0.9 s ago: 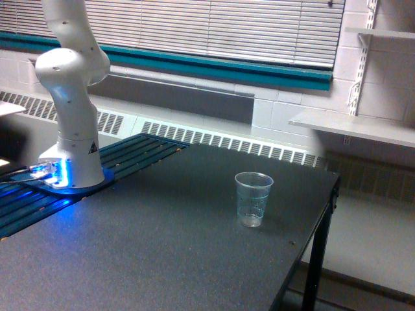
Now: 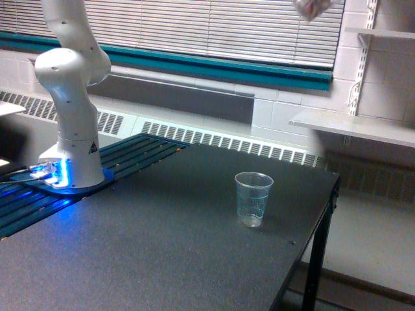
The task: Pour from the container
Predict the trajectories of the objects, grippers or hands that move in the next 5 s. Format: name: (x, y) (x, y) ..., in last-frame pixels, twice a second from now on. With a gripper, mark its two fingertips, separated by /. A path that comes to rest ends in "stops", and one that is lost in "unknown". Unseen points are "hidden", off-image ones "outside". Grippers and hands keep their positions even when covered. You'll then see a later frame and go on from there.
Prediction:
clear plastic cup with candies: (320, 0) (305, 27) (280, 62) (257, 92) (241, 109) (231, 120) (228, 128) (224, 136) (226, 139) (229, 141) (227, 143)
red wrapped candies: (313, 8) (294, 41) (268, 76) (249, 105) (235, 121) (226, 130) (222, 138) (218, 145) (219, 147) stops
gripper: outside (302, 35)/(302, 36) (278, 68)/(278, 68) (255, 100)/(255, 99) (241, 115)/(241, 114) (229, 126)/(229, 125) (221, 134)/(222, 134) (223, 140)/(223, 139) (223, 146)/(223, 145) (227, 145)/(227, 144) (225, 148)/(225, 147)

